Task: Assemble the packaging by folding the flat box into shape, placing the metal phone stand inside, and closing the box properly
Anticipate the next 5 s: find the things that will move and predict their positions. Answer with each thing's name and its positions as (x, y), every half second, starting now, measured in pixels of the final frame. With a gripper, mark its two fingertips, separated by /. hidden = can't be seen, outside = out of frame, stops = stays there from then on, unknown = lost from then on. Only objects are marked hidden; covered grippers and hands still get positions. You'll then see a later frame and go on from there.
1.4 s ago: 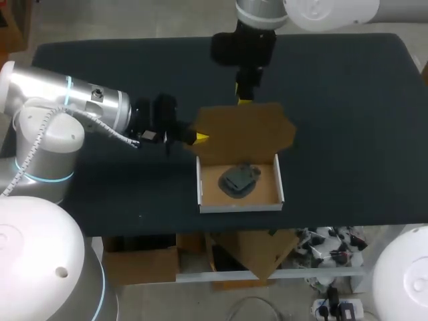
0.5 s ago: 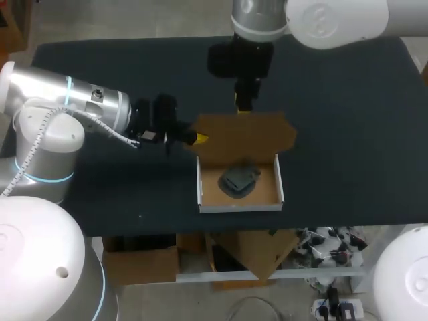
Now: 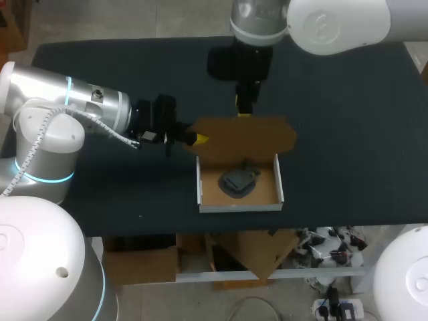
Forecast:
right gripper: (243, 118)/(241, 108) (243, 122)/(241, 110) (243, 125)/(241, 112) (243, 128)/(241, 114) (243, 133)/(241, 119) stops

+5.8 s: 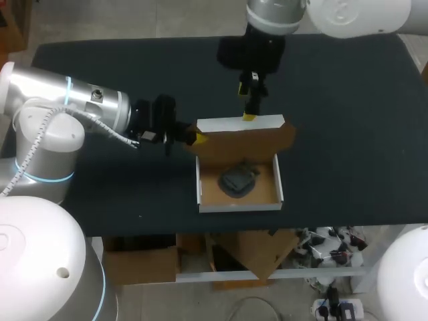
white cardboard box: (240, 163) (240, 163) (240, 163) (239, 165) (239, 171) (240, 176) stops
left gripper: (208, 138)/(208, 139) (208, 138)/(208, 139) (208, 138)/(208, 139) (207, 138)/(207, 140) (207, 142)/(207, 144) (206, 147)/(206, 149) (207, 149)/(207, 151) (207, 151)/(207, 153) (208, 155)/(208, 157) (207, 157)/(207, 159) (207, 159)/(207, 161)
right gripper: (248, 120)/(243, 96) (252, 106)/(251, 81) (253, 105)/(255, 81) (253, 100)/(271, 85) (255, 105)/(279, 95) (257, 109)/(280, 100) (257, 111)/(282, 103) (259, 114)/(288, 115) (263, 114)/(295, 124) (265, 121)/(297, 131) (266, 128)/(299, 139)

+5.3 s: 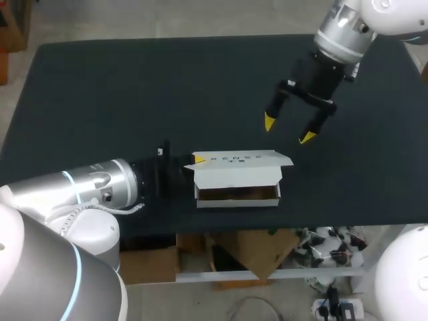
left gripper: (207, 160)/(207, 162) (207, 161)/(207, 163) (207, 161)/(207, 163) (207, 162)/(207, 164) (207, 160)/(207, 165) (203, 158)/(203, 168) (185, 164)/(185, 177) (159, 152)/(160, 177) (156, 130)/(153, 169) (158, 125)/(154, 164) (164, 123)/(158, 152)
right gripper: (267, 132)/(300, 143) (277, 144)/(292, 149) (278, 156)/(291, 160) (276, 165)/(287, 167) (275, 166)/(286, 169) (274, 167)/(286, 169) (274, 168)/(285, 171) (272, 170)/(284, 173) (272, 172)/(284, 175) stops

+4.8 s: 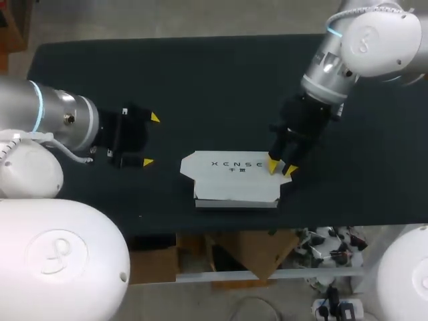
left gripper: (160, 122)/(154, 160) (170, 126)/(164, 140) (180, 129)/(173, 120) (190, 130)/(178, 110) (196, 127)/(174, 119) (201, 126)/(170, 130) (202, 126)/(170, 134) (207, 137)/(173, 147) (207, 141)/(177, 149) (201, 156)/(183, 160) (200, 166)/(184, 169)

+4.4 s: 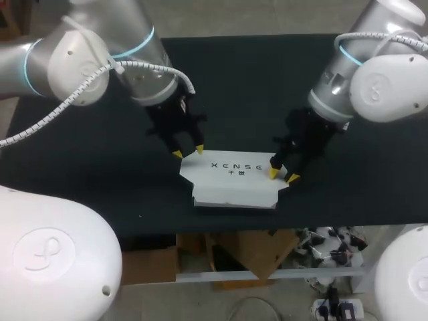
left gripper: (201, 154)/(183, 159) (200, 164)/(184, 168) (200, 170)/(185, 173) (201, 174)/(186, 177) (201, 178)/(187, 180) (201, 180)/(187, 182) (201, 182)/(188, 184) (203, 183)/(189, 185) (203, 183)/(189, 185) stops

